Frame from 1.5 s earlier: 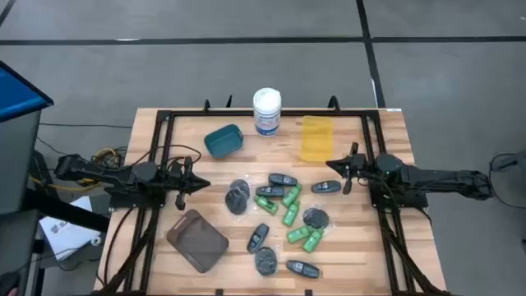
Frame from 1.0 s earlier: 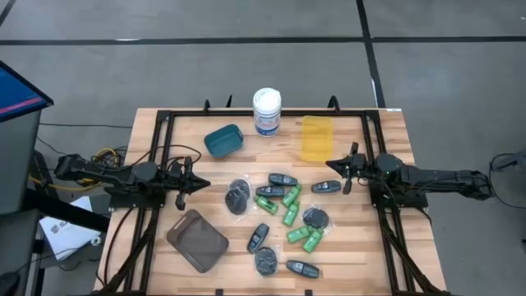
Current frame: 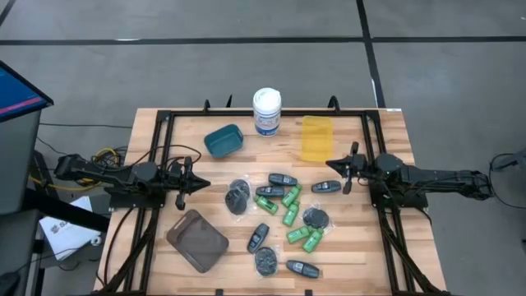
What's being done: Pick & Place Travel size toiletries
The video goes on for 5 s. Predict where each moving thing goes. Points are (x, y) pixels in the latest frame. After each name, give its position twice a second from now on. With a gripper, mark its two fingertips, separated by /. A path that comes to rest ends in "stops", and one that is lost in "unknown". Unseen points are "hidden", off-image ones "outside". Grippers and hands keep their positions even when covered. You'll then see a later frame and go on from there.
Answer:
dark gray roll-on deodorant: (258, 238) (258, 238) (258, 238) (258, 238) (258, 238) (258, 238) (257, 238) (254, 239) (249, 239) (245, 237) (244, 227)
robot's left gripper: (211, 184)/(211, 184) (208, 180)/(208, 180) (201, 168)/(201, 168) (227, 170)/(227, 174) (266, 201)/(266, 216) (274, 212)/(278, 227) (269, 222)/(273, 237) (259, 223)/(264, 237) (257, 230)/(260, 239) (258, 228)/(261, 236) (265, 216)/(267, 226)

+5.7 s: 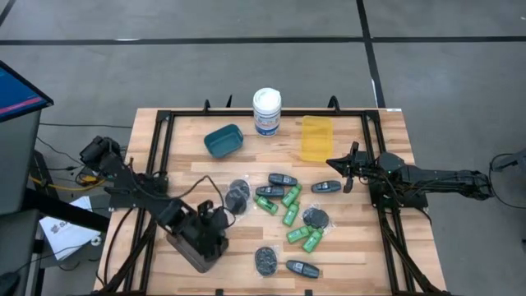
dark gray roll-on deodorant: (326, 187) (326, 187) (326, 187) (326, 187) (326, 187) (326, 187) hidden hidden (273, 191) (265, 194) (264, 194)
robot's left gripper: (224, 228)/(226, 239) (212, 229)/(215, 239) (213, 229)/(216, 241) (218, 222)/(222, 235) (219, 202)/(221, 217) (219, 202)/(220, 217) (219, 203)/(220, 219) (220, 200)/(220, 216) (225, 191)/(227, 208) (235, 185)/(235, 205) (250, 185)/(249, 204)
robot's right gripper: (326, 161)/(326, 161) (326, 161)/(326, 161) (326, 160)/(326, 160) (325, 162)/(327, 152) (320, 176)/(322, 162) (327, 196)/(326, 182) (328, 194)/(329, 182) (319, 190)/(319, 180) (270, 197)/(268, 185) (260, 201)/(259, 187) (260, 201)/(259, 187)

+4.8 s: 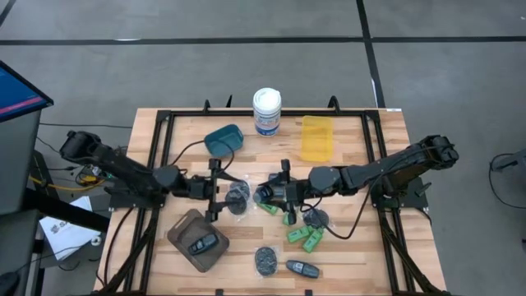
dark gray roll-on deodorant: (264, 194) (264, 194) (264, 194) (263, 196) (264, 197) (264, 197) (259, 197) (231, 212) (197, 229) (194, 234) (194, 235)
robot's left gripper: (244, 184)/(242, 203) (260, 186)/(258, 206) (265, 187)/(263, 206) (266, 190)/(263, 206) (269, 194)/(266, 208) (273, 195)/(271, 207) (272, 195)/(270, 206) (250, 200)/(248, 210) (215, 227)/(214, 236) (200, 229)/(201, 237) (199, 228)/(201, 240)
robot's right gripper: (260, 202)/(259, 187) (260, 201)/(259, 186) (261, 201)/(259, 186) (261, 202)/(259, 188) (261, 203)/(259, 189) (261, 203)/(259, 188) (262, 203)/(260, 187) (264, 204)/(262, 188) (266, 205)/(264, 189) (270, 203)/(268, 188) (283, 183)/(287, 169)

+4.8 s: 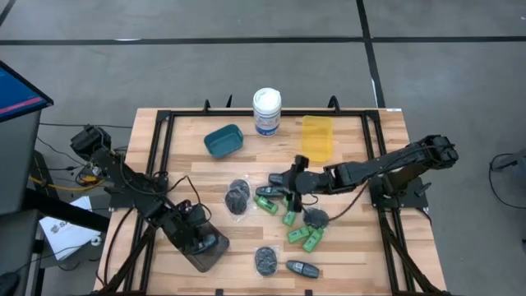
dark gray roll-on deodorant: (283, 179) (282, 177) (281, 174) (280, 172) (274, 174) (266, 183) (258, 192) (257, 192) (257, 192) (257, 193) (251, 197)
robot's left gripper: (201, 228)/(202, 236) (199, 227)/(201, 243) (203, 221)/(205, 237) (205, 218)/(207, 235) (212, 212)/(213, 229) (223, 188)/(226, 208) (240, 178)/(241, 199) (252, 184)/(251, 204) (257, 186)/(254, 206) (259, 189)/(257, 203) (258, 191)/(257, 203)
robot's right gripper: (278, 189)/(281, 175) (283, 180)/(287, 164) (282, 183)/(284, 168) (283, 176)/(284, 169) (280, 174)/(281, 169) (269, 175)/(269, 170) (264, 194)/(263, 188) (263, 194)/(262, 188) (263, 194)/(262, 188) (263, 196)/(262, 189) (264, 199)/(262, 188)

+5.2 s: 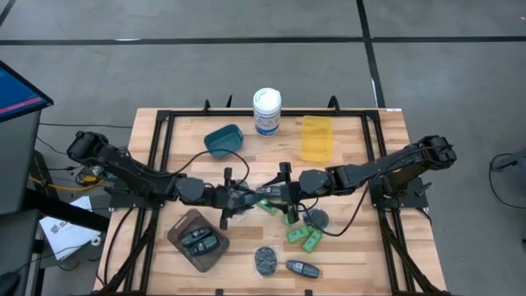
dark gray roll-on deodorant: (247, 199) (225, 208) (204, 217) (191, 222) hidden (188, 228) stops
dark gray roll-on deodorant: (270, 192) (270, 192) (270, 192) (270, 192) (270, 192) (270, 191) (269, 188) (268, 186) (268, 185) (266, 182) (263, 184)
robot's left gripper: (255, 193)/(254, 206) (230, 209)/(229, 221) (205, 231)/(205, 242) (201, 219)/(202, 229) (196, 226)/(198, 236) (196, 229)/(199, 242) (206, 224)/(206, 239) (212, 214)/(210, 231) (213, 213)/(211, 230) (215, 203)/(215, 220) (217, 184)/(220, 203)
robot's right gripper: (265, 205)/(262, 187) (273, 205)/(272, 186) (273, 203)/(273, 184) (274, 203)/(273, 184) (274, 203)/(273, 184) (276, 197)/(278, 179) (272, 191)/(273, 175) (273, 193)/(274, 178) (272, 192)/(272, 178) (271, 188)/(271, 179) (265, 191)/(264, 179)

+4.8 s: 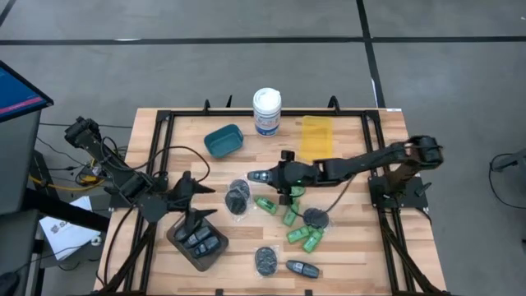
dark gray roll-on deodorant: (263, 177) (263, 194) (262, 212) (262, 209) (261, 203) (260, 200) (260, 200) (261, 201) (245, 211) (224, 222) (211, 241)
robot's left gripper: (216, 191)/(218, 209) (228, 185)/(230, 206) (242, 178)/(245, 199) (247, 195)/(243, 216) (258, 192)/(255, 214) (263, 191)/(261, 213) (263, 196)/(261, 212) (263, 197)/(261, 211) (259, 200)/(257, 213) (238, 207)/(236, 219) (220, 234)/(218, 243)
robot's right gripper: (267, 184)/(267, 173) (264, 205)/(262, 192) (266, 216)/(264, 203) (265, 213)/(264, 200) (264, 209)/(262, 196) (262, 205)/(262, 191) (262, 205)/(262, 192) (263, 206)/(262, 191) (270, 212)/(269, 194) (274, 218)/(273, 201) (276, 217)/(275, 200)

